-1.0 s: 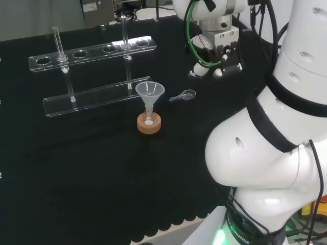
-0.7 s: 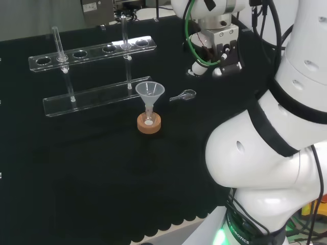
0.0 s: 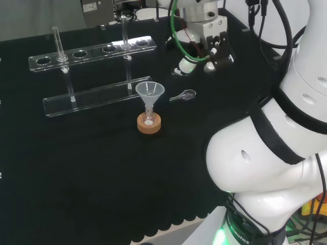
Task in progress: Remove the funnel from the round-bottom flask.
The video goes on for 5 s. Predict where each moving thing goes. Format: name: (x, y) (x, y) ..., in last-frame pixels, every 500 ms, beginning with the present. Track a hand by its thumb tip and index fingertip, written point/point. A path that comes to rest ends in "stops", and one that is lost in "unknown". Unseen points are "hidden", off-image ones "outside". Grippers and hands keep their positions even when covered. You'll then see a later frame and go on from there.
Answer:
translucent plastic funnel: (150, 94) (150, 94) (150, 94) (150, 94) (150, 94) (150, 94) (150, 94) (150, 94) (149, 94) (148, 93) (146, 88)
white and black robot hand: (174, 75)/(168, 47) (162, 78)/(154, 52) (152, 88)/(143, 60) (149, 94)/(138, 67) (146, 100)/(133, 74) (149, 103)/(134, 79) (151, 105)/(135, 84) (151, 106)/(136, 85) (151, 106)/(138, 86) (150, 104)/(140, 86) (148, 99)/(139, 82)

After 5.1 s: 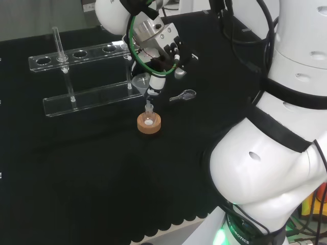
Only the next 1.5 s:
translucent plastic funnel: (146, 87) (143, 82) (142, 74) (143, 65)
white and black robot hand: (148, 98)/(138, 81) (145, 92)/(136, 75) (144, 84)/(135, 67) (146, 76)/(136, 58)

